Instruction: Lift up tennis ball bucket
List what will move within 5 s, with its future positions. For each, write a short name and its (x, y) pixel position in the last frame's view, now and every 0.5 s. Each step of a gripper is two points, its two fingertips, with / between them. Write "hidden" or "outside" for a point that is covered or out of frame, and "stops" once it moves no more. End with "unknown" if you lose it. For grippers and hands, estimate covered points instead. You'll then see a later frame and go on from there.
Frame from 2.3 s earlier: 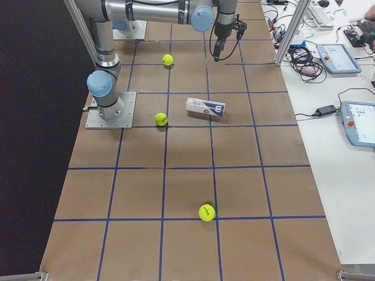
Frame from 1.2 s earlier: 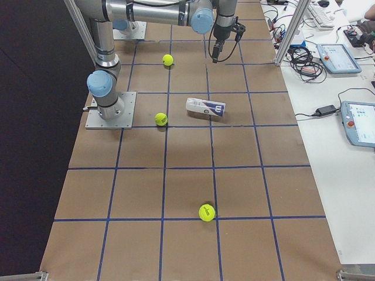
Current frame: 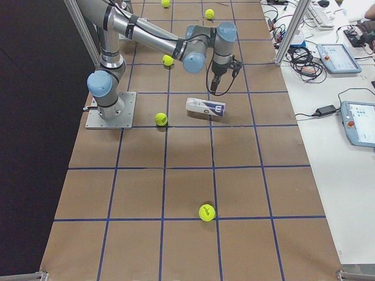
white and blue tennis ball can: (206, 107) (206, 107) (207, 106) (209, 104) (212, 99) (220, 82) (227, 65) (232, 53) (231, 53) (230, 54) (230, 56)
robot's right gripper: (218, 82)/(213, 93) (215, 96)/(210, 108) (214, 101)/(211, 112) (214, 102)/(211, 112) (222, 94)/(221, 103) (228, 60)/(234, 67) (230, 43)/(240, 47) (230, 44)/(240, 45) (227, 43)/(237, 43) (224, 47)/(234, 47) (220, 51)/(234, 50)

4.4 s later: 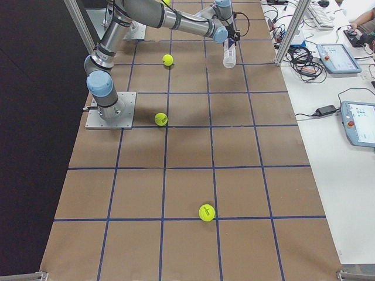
robot's left gripper: outside outside outside outside (229, 12)/(231, 15) (234, 33)/(237, 35) (230, 45)/(234, 44) (227, 48)/(231, 47) (229, 39)/(229, 39) (225, 21)/(225, 21) (228, 25)/(228, 25)
robot's right gripper: (224, 45)/(235, 45) (221, 50)/(234, 50) (220, 50)/(233, 50) (226, 43)/(240, 44) (230, 42)/(240, 50) (225, 47)/(231, 57) (215, 53)/(221, 64) (215, 57)/(220, 68) stops

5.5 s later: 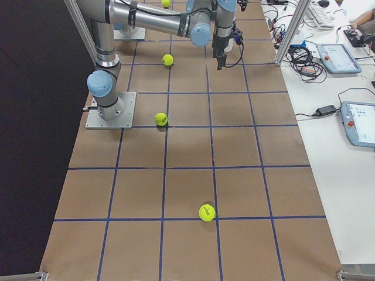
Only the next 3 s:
robot's left gripper: (227, 29)/(227, 30) (227, 30)/(227, 32) (228, 15)/(226, 22) outside outside stops

